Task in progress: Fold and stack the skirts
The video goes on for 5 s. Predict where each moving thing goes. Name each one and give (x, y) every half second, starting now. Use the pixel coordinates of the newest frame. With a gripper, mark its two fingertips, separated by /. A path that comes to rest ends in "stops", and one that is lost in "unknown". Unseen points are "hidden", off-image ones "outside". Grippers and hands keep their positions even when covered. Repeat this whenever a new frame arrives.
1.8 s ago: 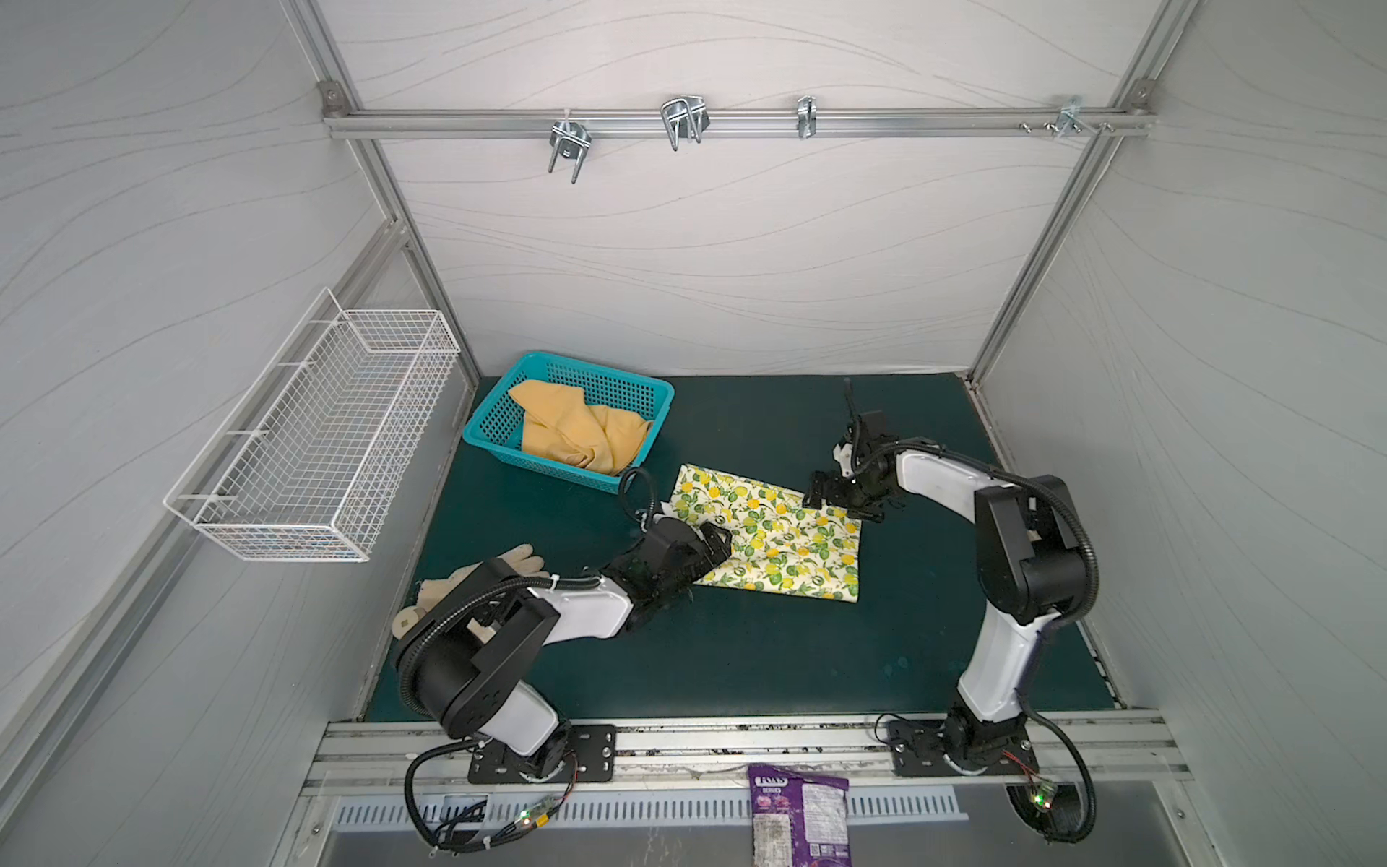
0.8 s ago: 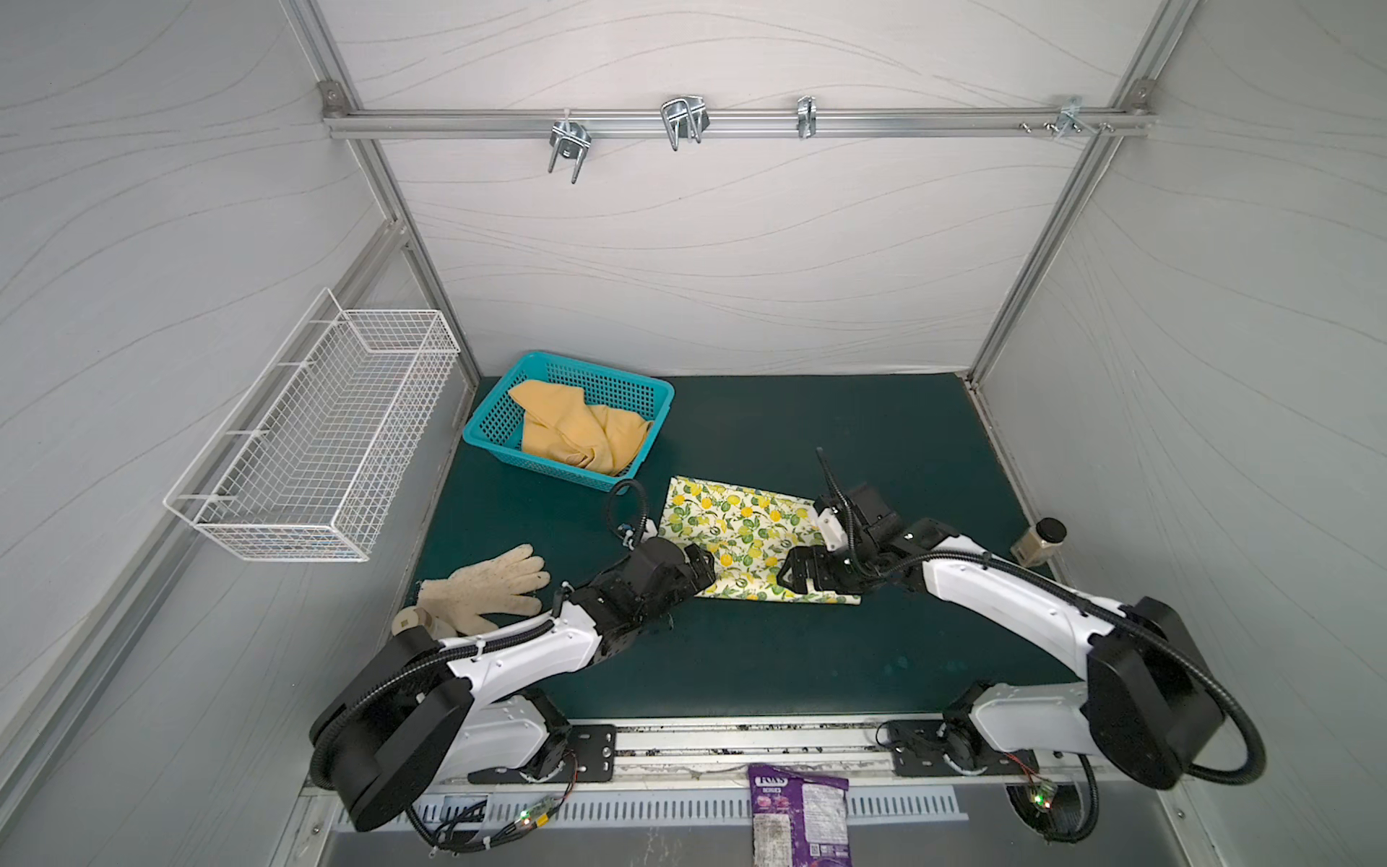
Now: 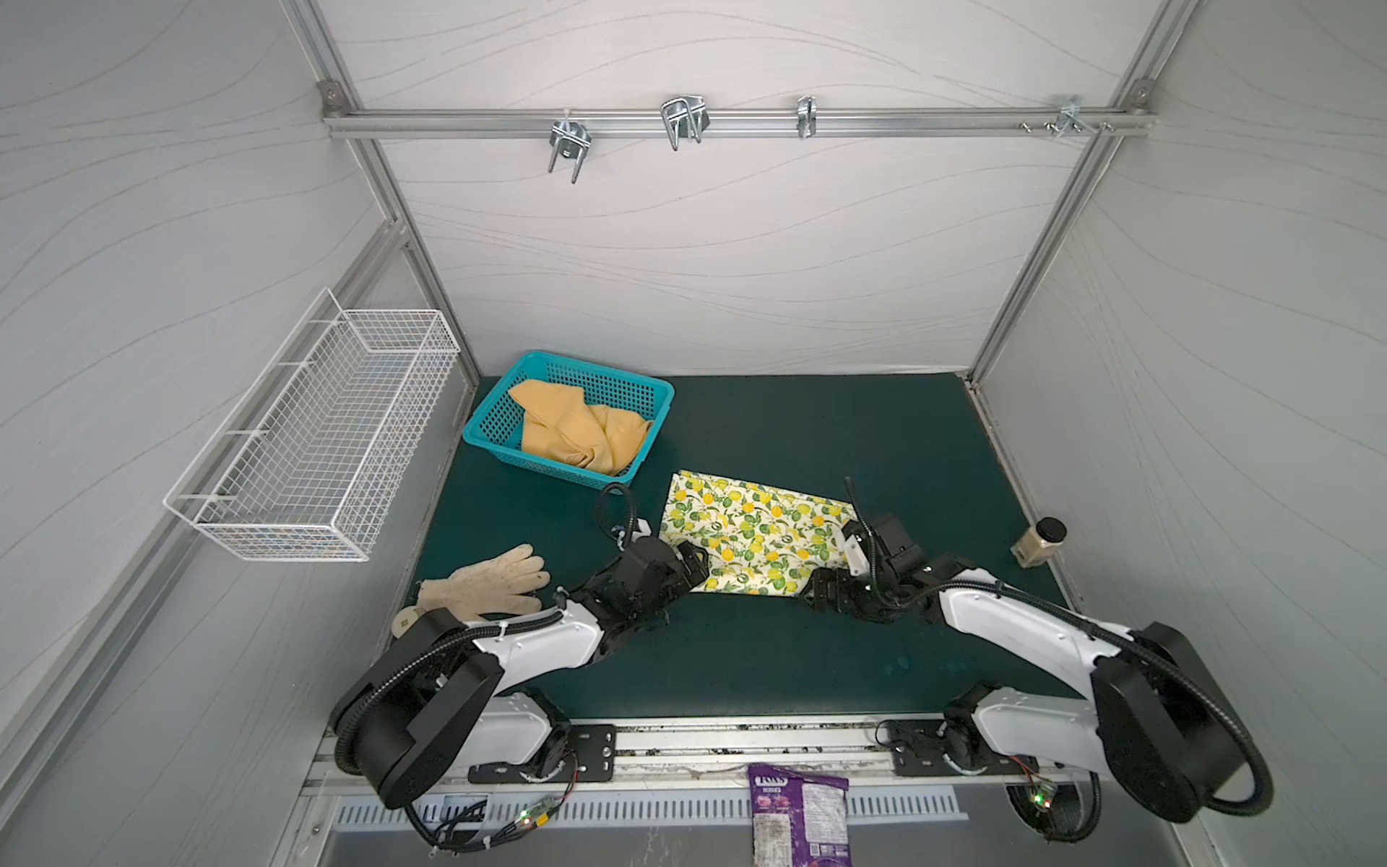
robot's left gripper: (666, 578)/(704, 553) (666, 579)/(704, 554) (667, 576)/(704, 551) (658, 571)/(699, 547) (738, 533)/(779, 513) (774, 565)/(812, 544) (766, 573)/(802, 553) (756, 551)/(794, 530) (706, 548)/(743, 524) stops
robot's right gripper: (801, 597)/(846, 604) (789, 561)/(834, 568) (799, 575)/(842, 585) (808, 580)/(852, 592) (831, 519)/(874, 535) (860, 518)/(897, 545) (853, 531)/(889, 557) (844, 542)/(877, 566) (837, 539)/(870, 560) (833, 539)/(864, 558) (836, 544)/(854, 555)

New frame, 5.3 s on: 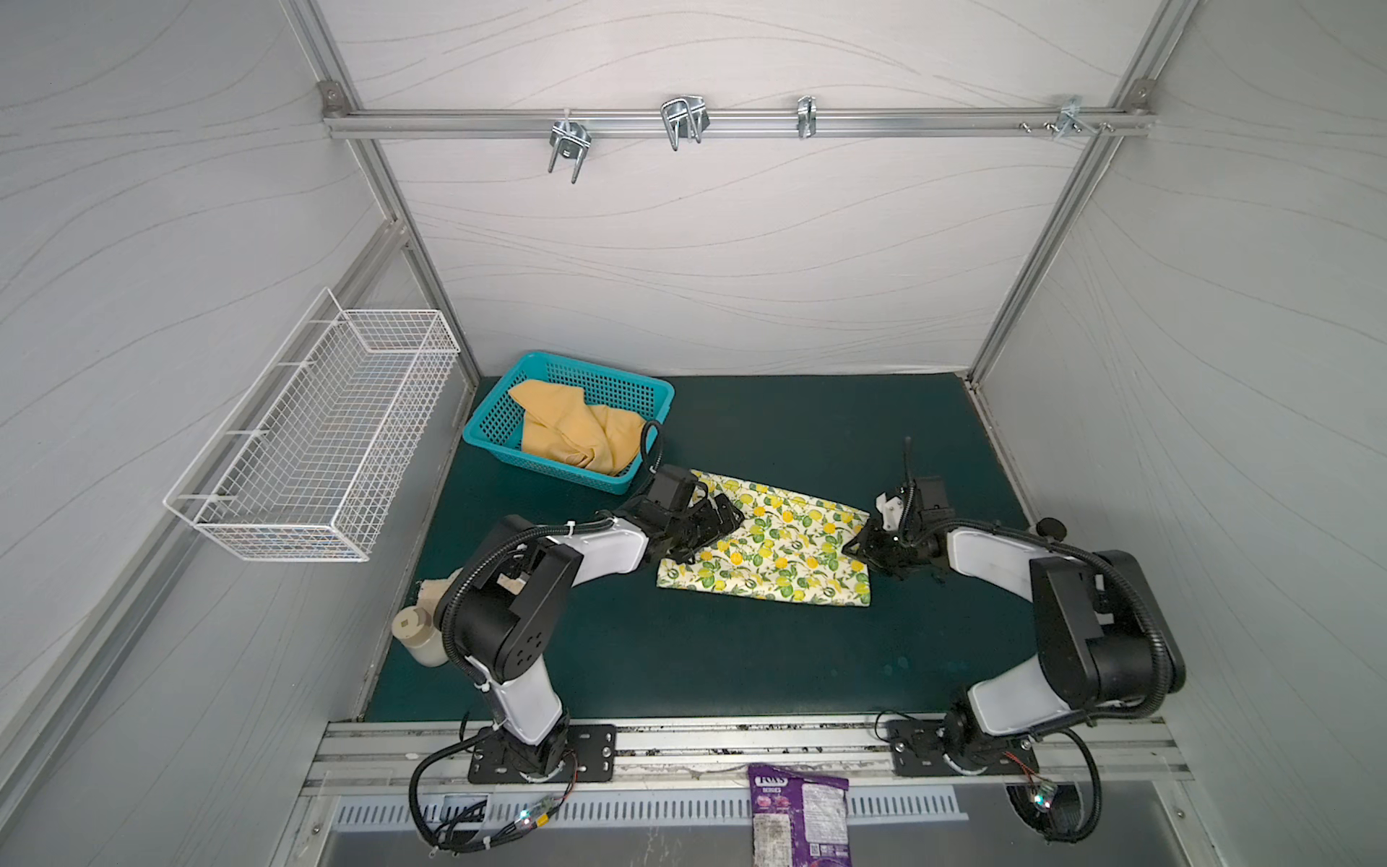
lemon print skirt: (769, 544) (779, 536) (788, 527) (775, 526) (762, 523) (752, 527) stops
robot's right gripper: (844, 551)/(853, 556) (858, 537)/(860, 538) (854, 506)/(857, 507) (813, 497)/(815, 499) (780, 489)/(782, 491) (755, 496)/(757, 498) (743, 505)/(746, 510) (731, 506)/(741, 523) (713, 480)/(731, 519) (703, 463)/(721, 503) (707, 457)/(731, 493)

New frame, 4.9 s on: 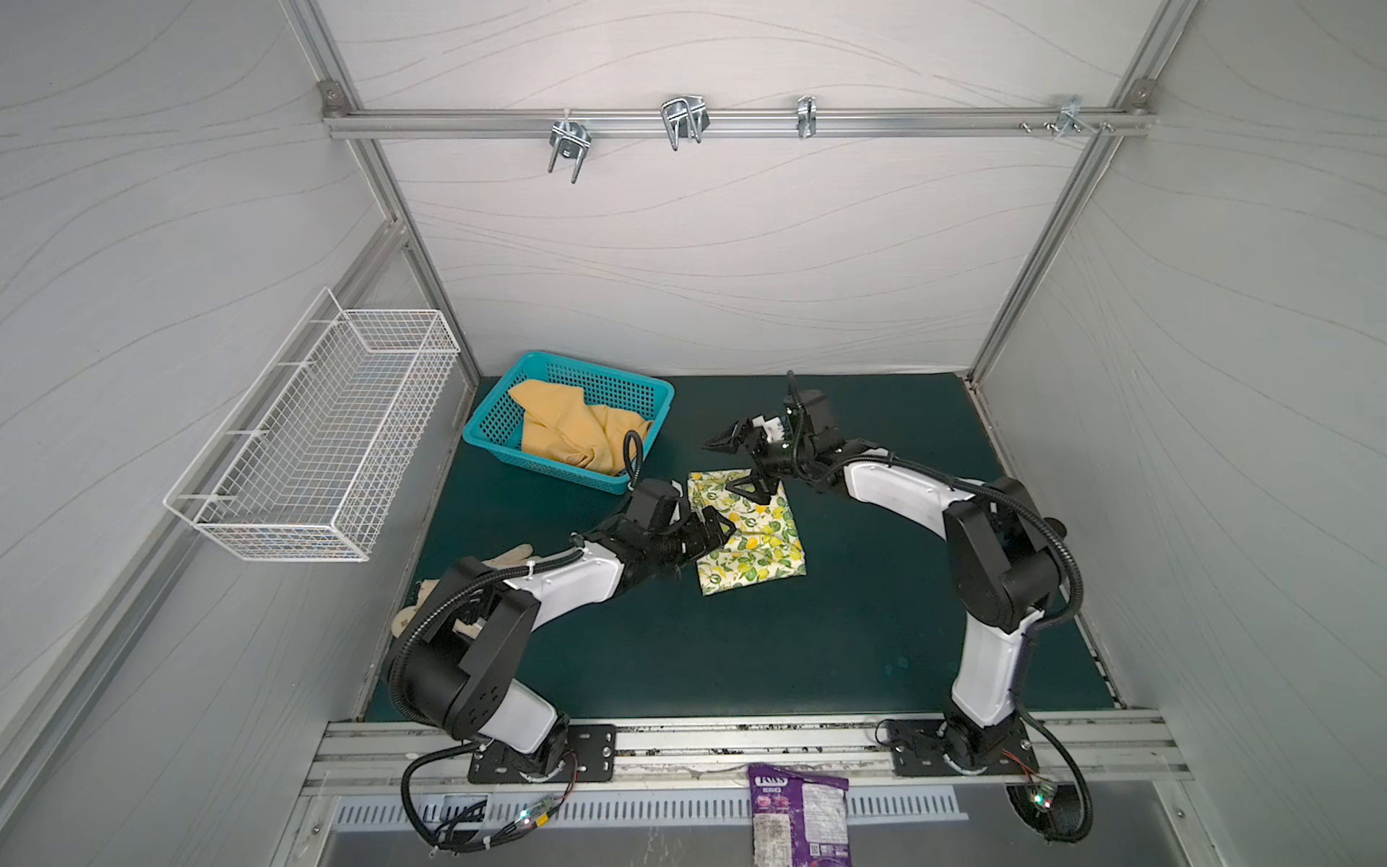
robot's left gripper: (698, 549)/(734, 529) (699, 546)/(736, 526) (699, 551)/(736, 530) (703, 543)/(742, 523) (739, 535)/(778, 516) (739, 557)/(773, 531) (729, 566)/(762, 540) (711, 537)/(747, 513) (701, 510)/(740, 490) (702, 479)/(743, 459) (697, 515)/(736, 493)
robot's right gripper: (702, 446)/(724, 482) (733, 489)/(759, 522) (740, 510)/(767, 543) (739, 533)/(767, 564) (768, 434)/(789, 467) (754, 449)/(774, 483) (757, 473)/(775, 507) (759, 502)/(777, 535) (720, 530)/(747, 556) (740, 472)/(771, 485) (759, 524)/(793, 539)

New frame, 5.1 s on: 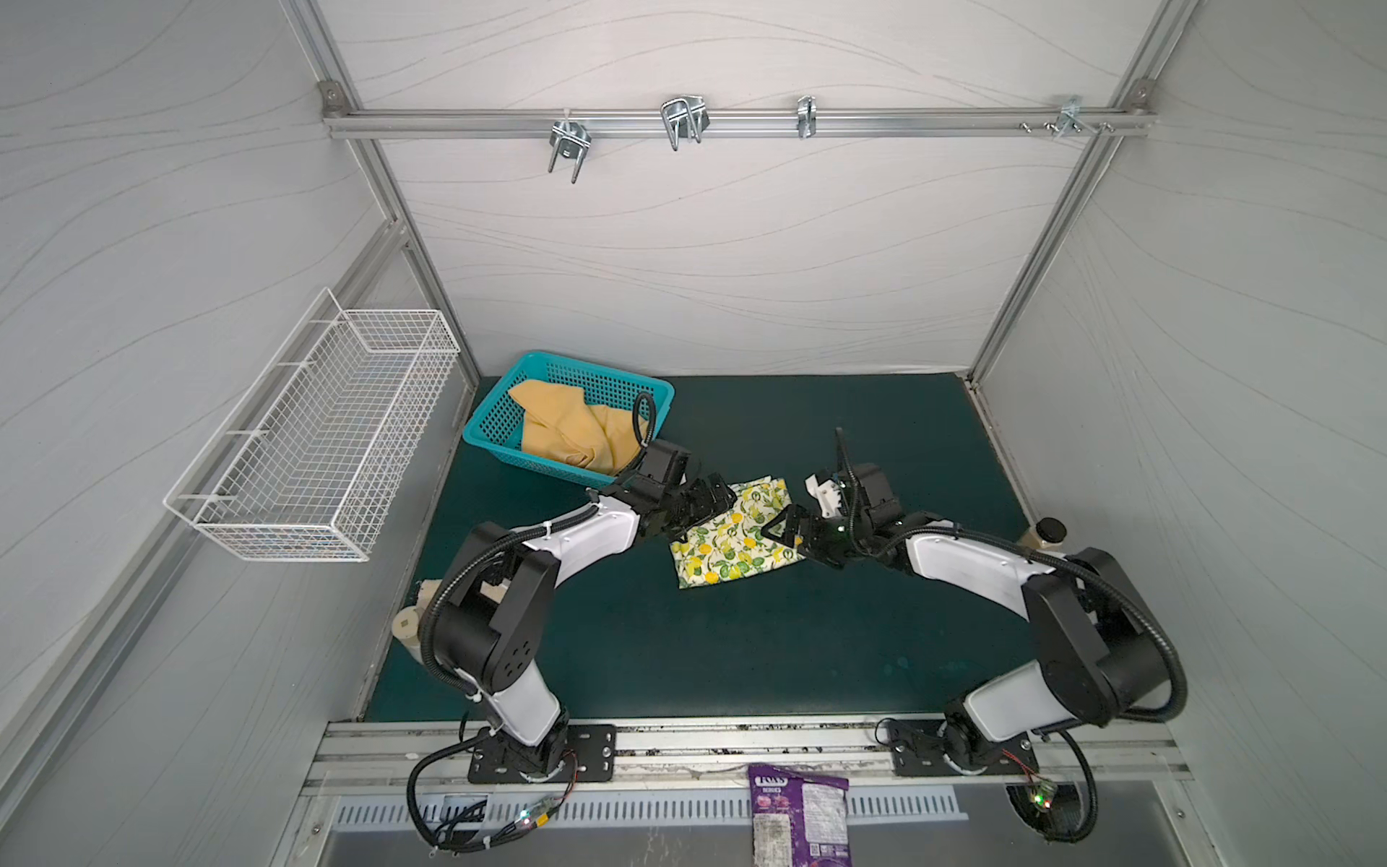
lemon print skirt: (735, 533) (732, 531) (732, 522) (732, 522) (732, 521) (732, 520) (731, 520) (741, 512) (789, 480) (847, 448) (882, 438)
robot's left gripper: (696, 520)/(735, 498) (686, 515)/(724, 492) (696, 494)/(734, 475) (695, 473)/(734, 452) (649, 518)/(693, 498) (628, 539)/(675, 521) (622, 547)/(670, 529) (621, 549)/(668, 532) (628, 537)/(674, 521) (636, 540)/(681, 525) (646, 541)/(689, 527)
robot's right gripper: (761, 531)/(796, 546) (762, 548)/(794, 563) (739, 569)/(774, 581) (776, 509)/(819, 516) (774, 519)/(814, 523) (762, 507)/(798, 510) (769, 509)/(781, 511) (776, 510)/(777, 510) (827, 446)/(828, 446) (882, 417)/(884, 416) (931, 414)/(933, 414)

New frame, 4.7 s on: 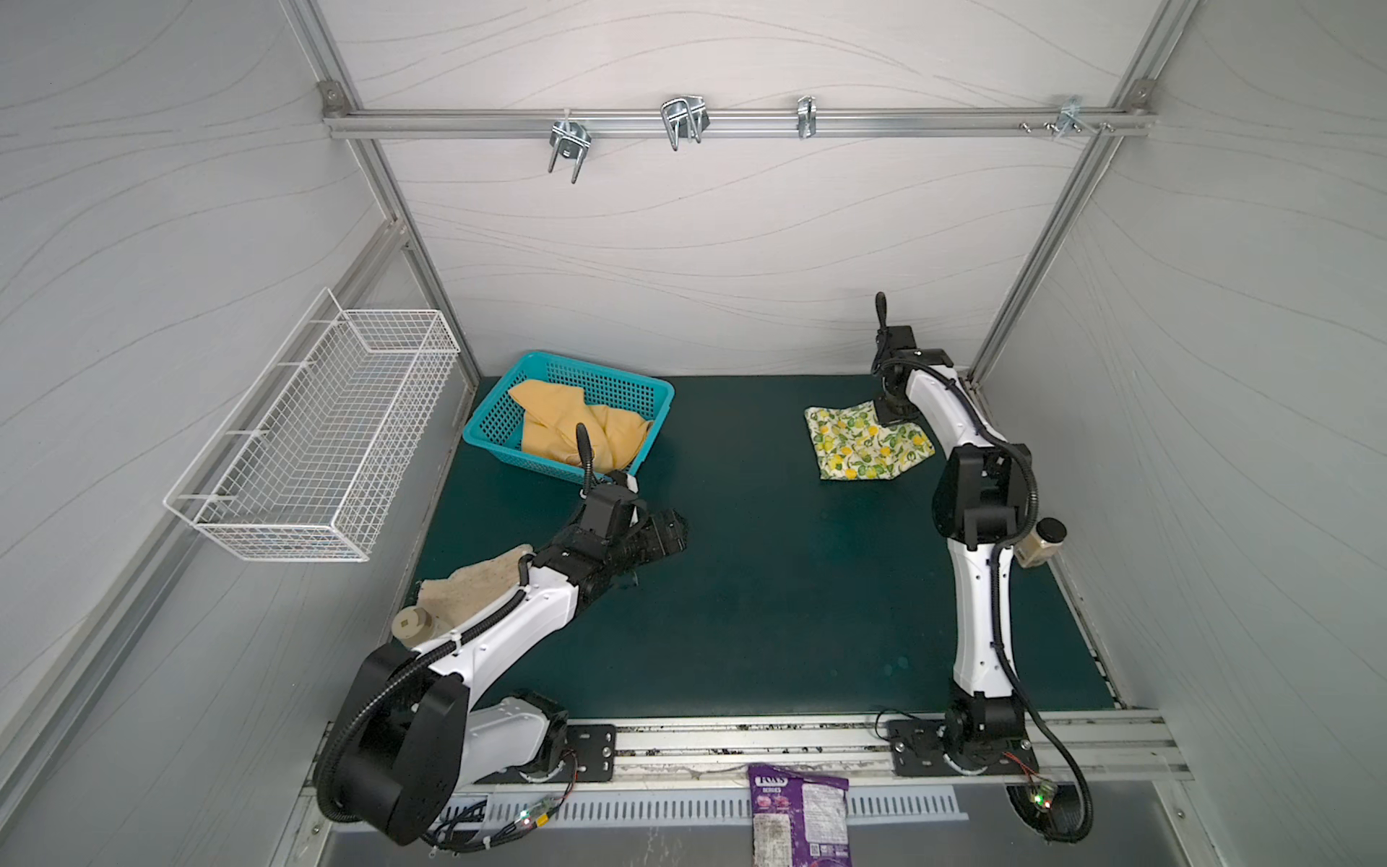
lemon print skirt: (867, 440) (892, 436) stops
mustard yellow skirt: (574, 427) (574, 427) (574, 427) (574, 427) (574, 427) (574, 427) (574, 427) (575, 427) (581, 426) (604, 409) (639, 424)
robot's left gripper: (641, 538)/(685, 524) (649, 540)/(691, 527) (650, 505)/(693, 490) (598, 440)/(644, 415) (585, 449)/(623, 424) (577, 451)/(614, 427) (565, 442)/(606, 426) (588, 455)/(616, 452) (595, 447)/(595, 447) (589, 396)/(590, 396) (620, 390)/(621, 389)
robot's right gripper: (910, 417)/(911, 417) (921, 415)/(943, 411) (864, 396)/(913, 395) (800, 415)/(848, 418) (802, 449)/(847, 451) (795, 466)/(838, 468) stops

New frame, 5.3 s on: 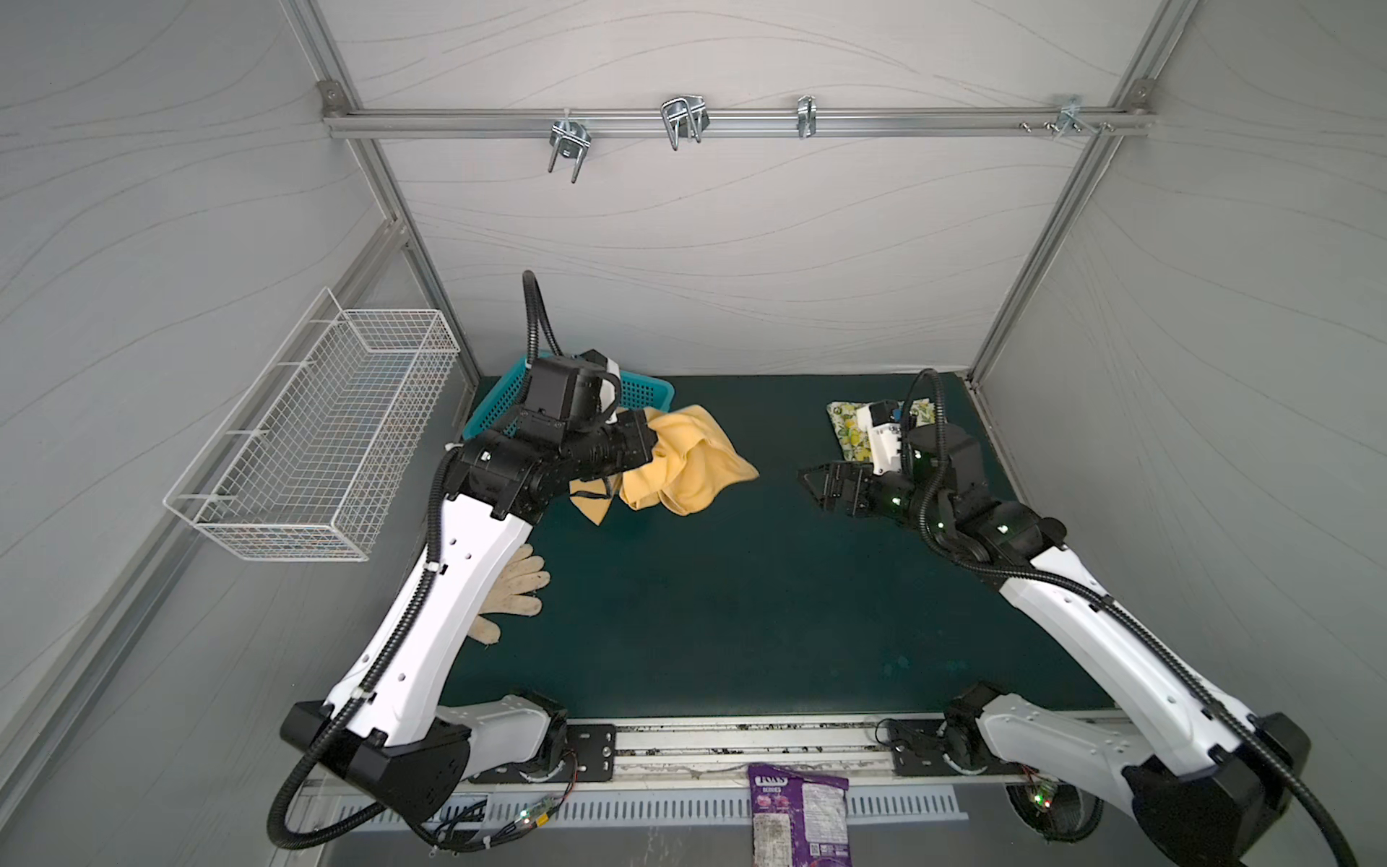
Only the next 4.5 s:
mustard yellow skirt: (665, 462) (719, 547) (757, 549) (774, 527) (774, 527) (775, 527) (777, 524) (777, 508) (754, 483) (754, 481)
robot's left gripper: (649, 439)/(650, 439) (723, 527)/(724, 527) (785, 488)/(816, 481) (728, 470)/(775, 456) (696, 533)/(741, 516) (693, 527)/(730, 507) (704, 503)/(723, 491) (730, 442)/(730, 442) (731, 400)/(756, 381) (730, 479)/(761, 460)
robot's right gripper: (800, 471)/(843, 469) (820, 473)/(867, 471) (838, 471)/(886, 474) (832, 497)/(880, 499) (803, 507)/(847, 509) (791, 509)/(833, 511) (787, 511)/(830, 513) (788, 527)/(831, 528) (795, 532)/(838, 531) (789, 488)/(833, 491)

